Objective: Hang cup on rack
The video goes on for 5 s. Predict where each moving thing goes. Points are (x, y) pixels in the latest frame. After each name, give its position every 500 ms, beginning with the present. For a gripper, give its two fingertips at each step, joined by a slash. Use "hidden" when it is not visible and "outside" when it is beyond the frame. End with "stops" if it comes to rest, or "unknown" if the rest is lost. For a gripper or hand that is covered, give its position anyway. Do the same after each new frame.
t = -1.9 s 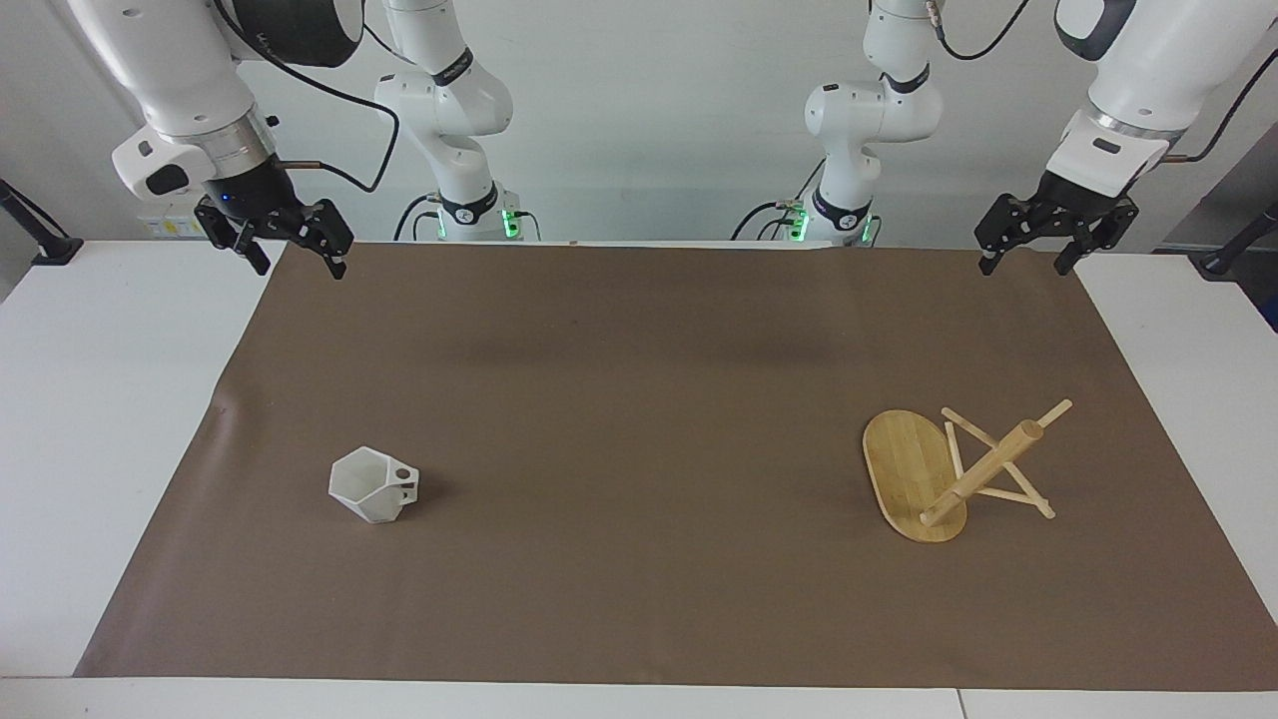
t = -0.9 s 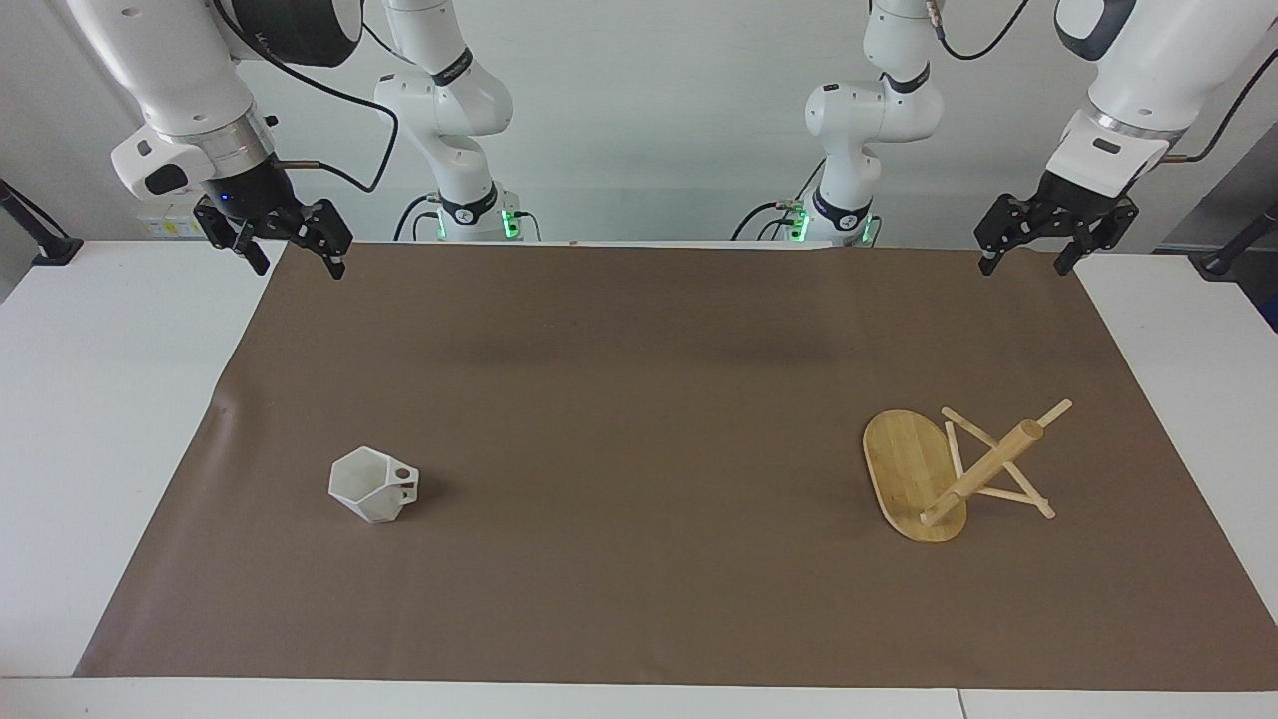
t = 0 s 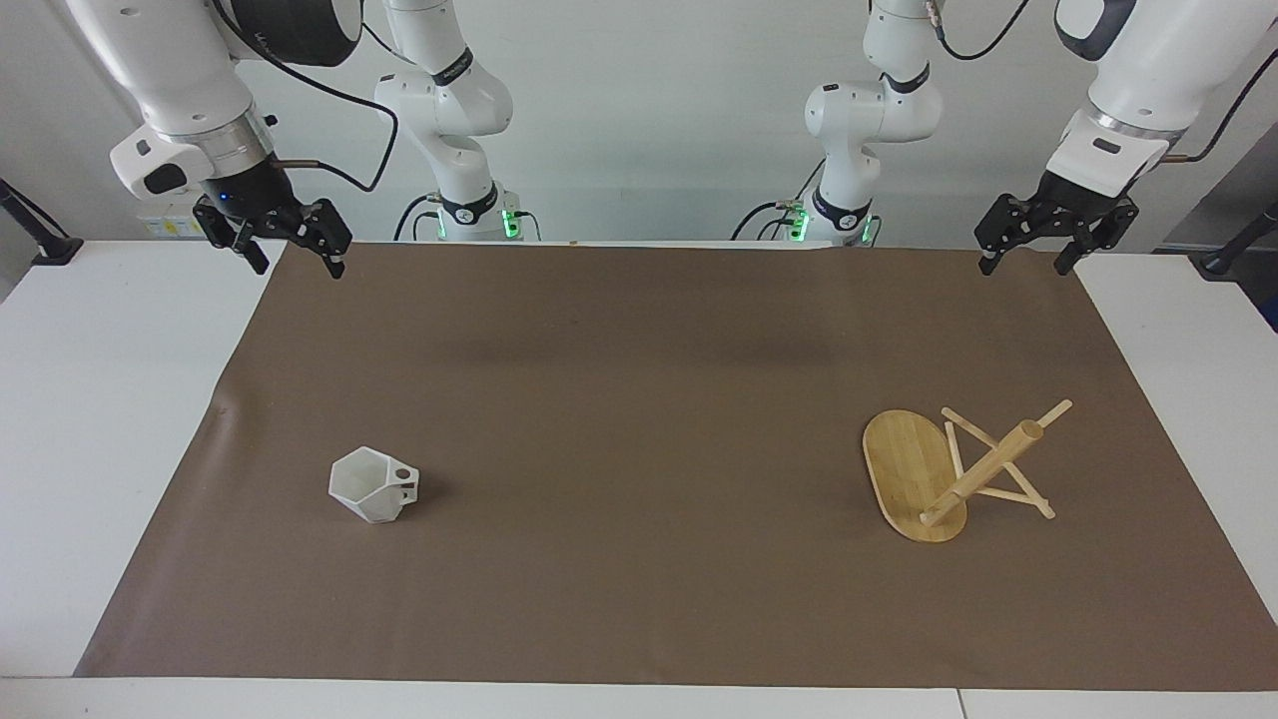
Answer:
robot's left gripper: (989, 269)/(1060, 268) (989, 269)/(1060, 268) (989, 269)/(1060, 268) (989, 269)/(1060, 268) (989, 269)/(1060, 268) (989, 269)/(1060, 268) (987, 267)/(1057, 265) (987, 266)/(1057, 265) (976, 279)/(1044, 277) (973, 293)/(1036, 287) (973, 301)/(1034, 292)
robot's right gripper: (265, 269)/(335, 273) (265, 269)/(335, 273) (252, 287)/(325, 289) (237, 335)/(309, 339) (222, 408)/(291, 414) (228, 450)/(295, 456) (243, 462)/(309, 467) (264, 467)/(329, 469) (279, 476)/(343, 476) (283, 481)/(346, 481) (294, 485)/(357, 483)

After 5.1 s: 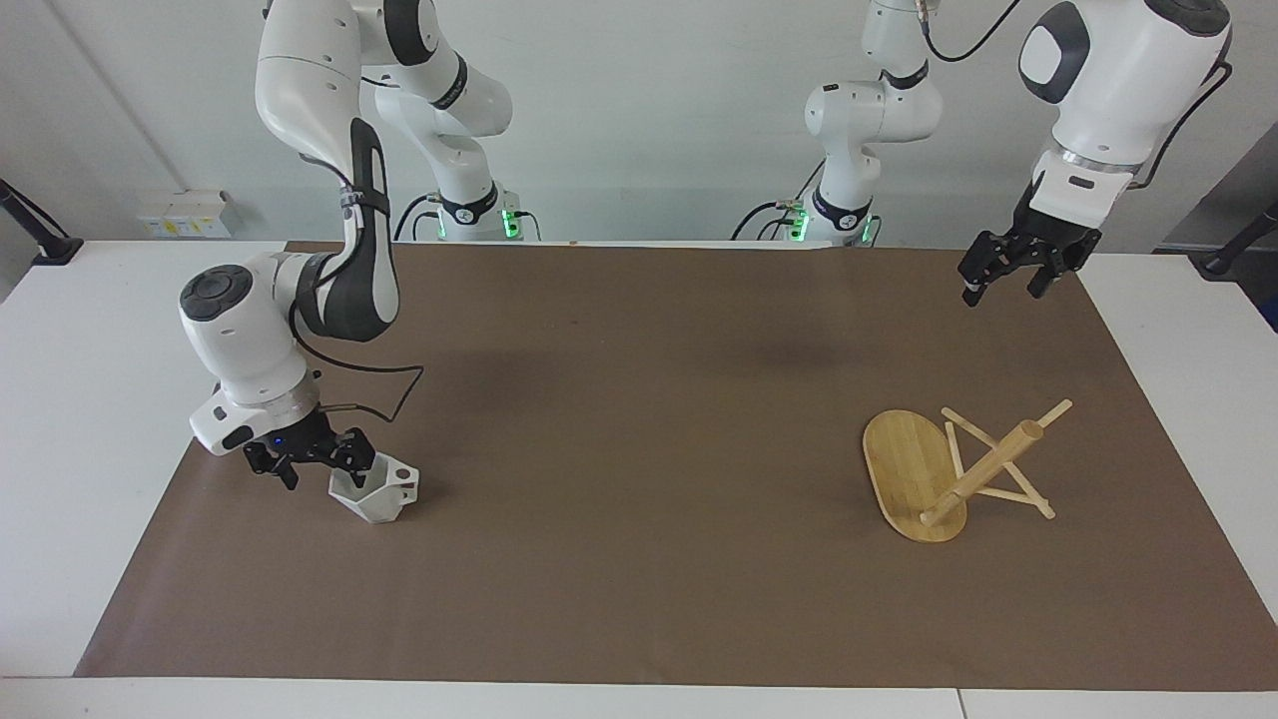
white hexagonal cup: (371, 485) (371, 485) (371, 485) (368, 488) (364, 489) (379, 491) (417, 480) (489, 464) (607, 416) (712, 372) (751, 354)
robot's left gripper: (973, 301)/(1034, 292) (972, 301)/(1033, 292) (972, 301)/(1033, 292) (957, 291)/(1016, 283) (946, 277)/(1003, 268) (920, 261)/(960, 235) (881, 252)/(897, 212) (887, 272)/(880, 225) (874, 305)/(855, 254) (845, 334)/(815, 283) (849, 345)/(813, 295)
robot's right gripper: (296, 485)/(359, 483) (300, 487)/(354, 485) (315, 490)/(343, 489) (323, 490)/(335, 489) (326, 489)/(329, 489) (337, 490)/(340, 490) (435, 473)/(438, 472) (533, 450)/(535, 449) (601, 417)/(603, 416) (672, 391)/(674, 390) (731, 355)/(733, 354)

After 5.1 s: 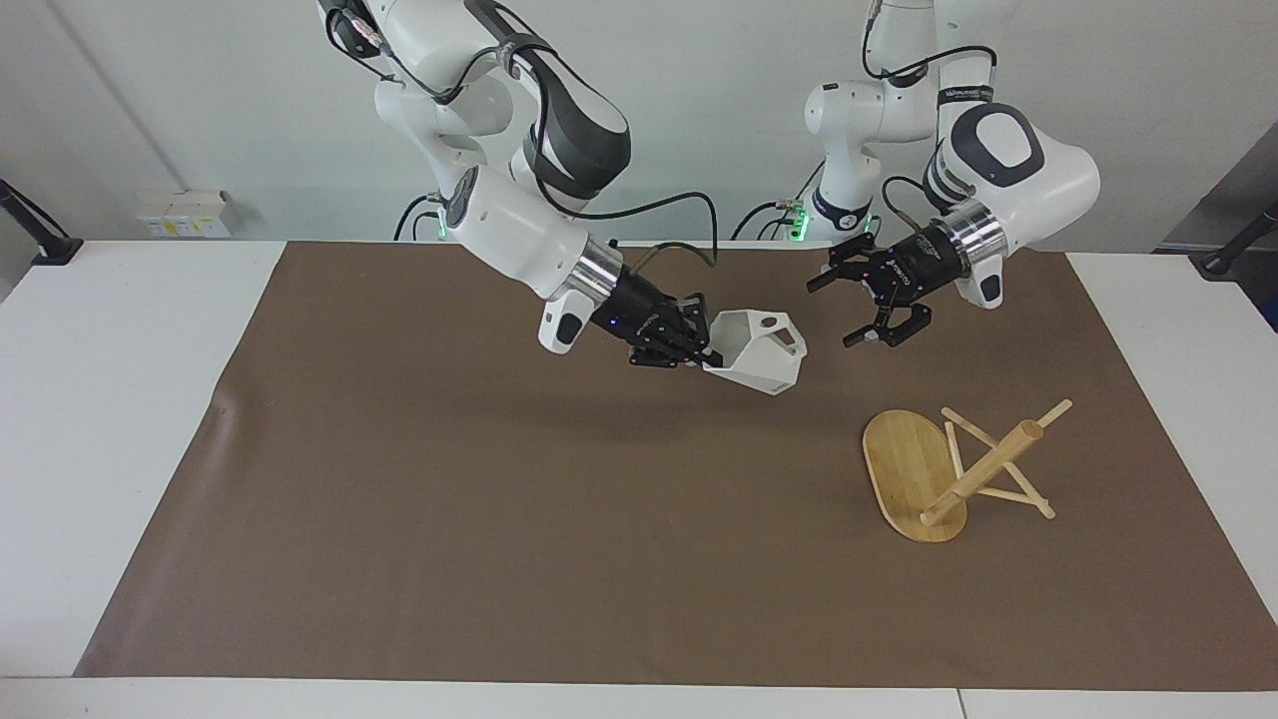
white hexagonal cup: (755, 352) (789, 317) (789, 311) (790, 308) (789, 308) (793, 310) (797, 317) (816, 348) (848, 380) (880, 402) (899, 418)
robot's left gripper: (852, 347)/(815, 297) (836, 348)/(803, 300) (818, 350)/(789, 303) (815, 352)/(787, 305) (805, 348)/(785, 313) (810, 349)/(789, 315) (814, 352)/(794, 317) (843, 376)/(817, 341) (882, 400)/(847, 368) (914, 416)/(874, 388) (932, 425)/(889, 399)
robot's right gripper: (738, 349)/(741, 347) (754, 332)/(757, 330) (752, 331)/(754, 329) (752, 328)/(755, 327) (751, 329)/(753, 328) (745, 333)/(756, 325) (715, 347)/(757, 317) (681, 358)/(733, 324) (597, 404)/(653, 378) (474, 447)/(534, 434) (366, 457)/(427, 449)

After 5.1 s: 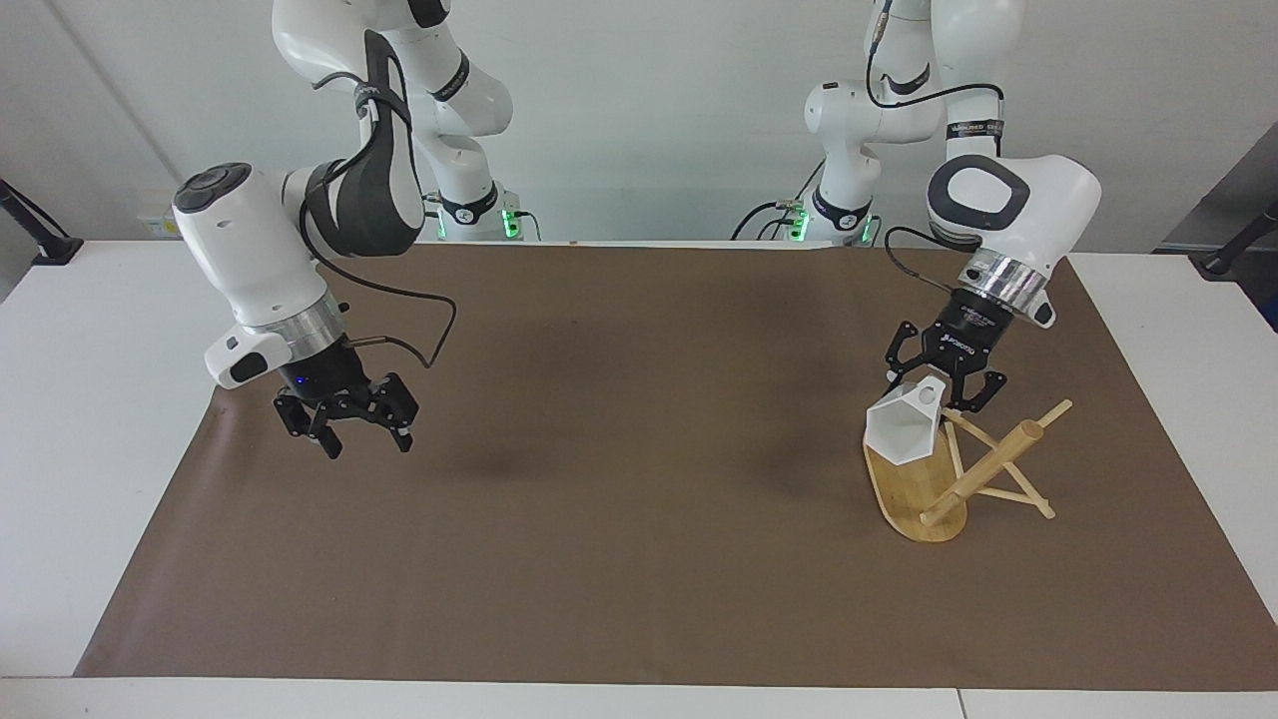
white hexagonal cup: (903, 421) (908, 427) (920, 432) (932, 438) (944, 443) (946, 447) (948, 449) (956, 452) (957, 459) stops
robot's left gripper: (934, 427)/(890, 401) (938, 433)/(894, 408) (946, 435)/(901, 412) (955, 440)/(909, 418) (961, 441)/(916, 422) (956, 443)/(910, 425) (956, 444)/(911, 427) (962, 444)/(918, 429) (965, 444)/(917, 429) (971, 442)/(911, 423) (975, 426)/(912, 396)
robot's right gripper: (346, 454)/(410, 448) (294, 422)/(362, 420) (286, 374)/(353, 372) (276, 325)/(344, 323) (272, 291)/(341, 290) (272, 285)/(341, 283) (273, 284)/(342, 283) (262, 282)/(331, 282) (255, 283)/(323, 284) stops

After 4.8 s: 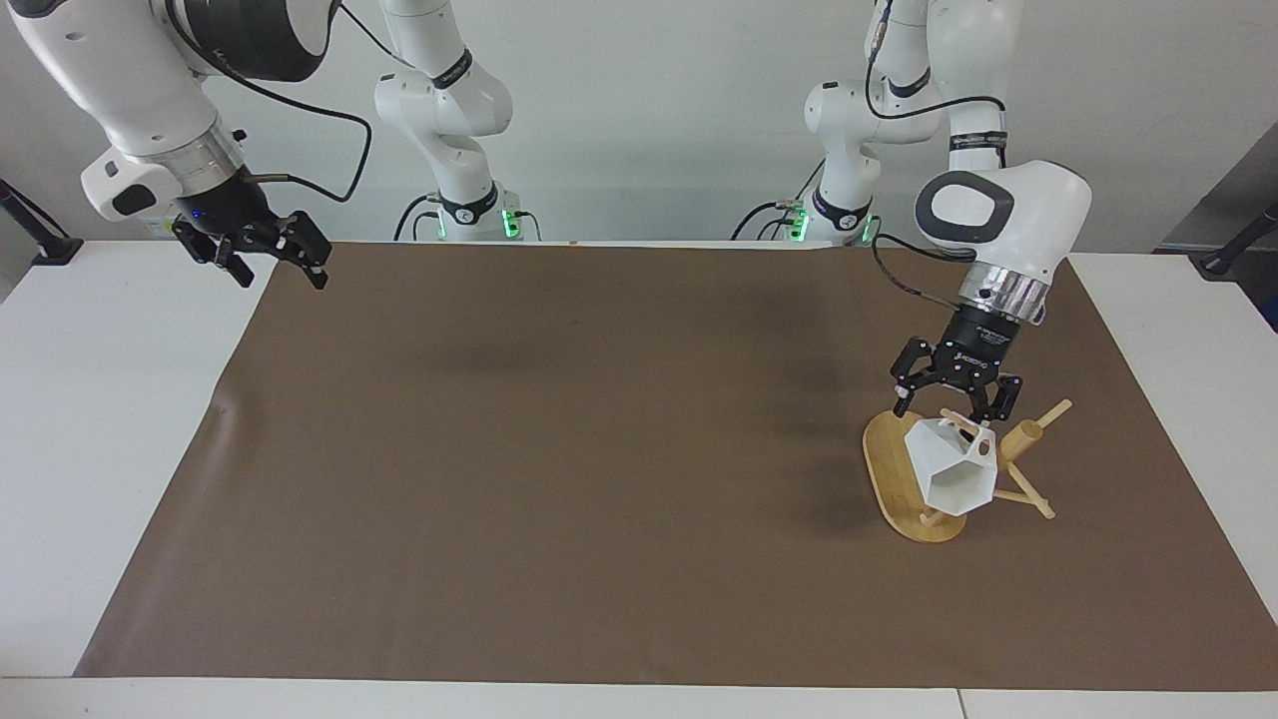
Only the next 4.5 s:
robot's left gripper: (964, 440)/(903, 416) (988, 401)/(926, 366) (1015, 362)/(959, 319) (1048, 338)/(1015, 294) (1023, 306)/(1049, 277) (1021, 271)/(1077, 255) (1011, 254)/(1079, 246) (1003, 278)/(1070, 272) (996, 275)/(1064, 269) (994, 271)/(1062, 266)
robot's right gripper: (250, 282)/(319, 283) (239, 279)/(309, 283) (224, 277)/(295, 283) stops

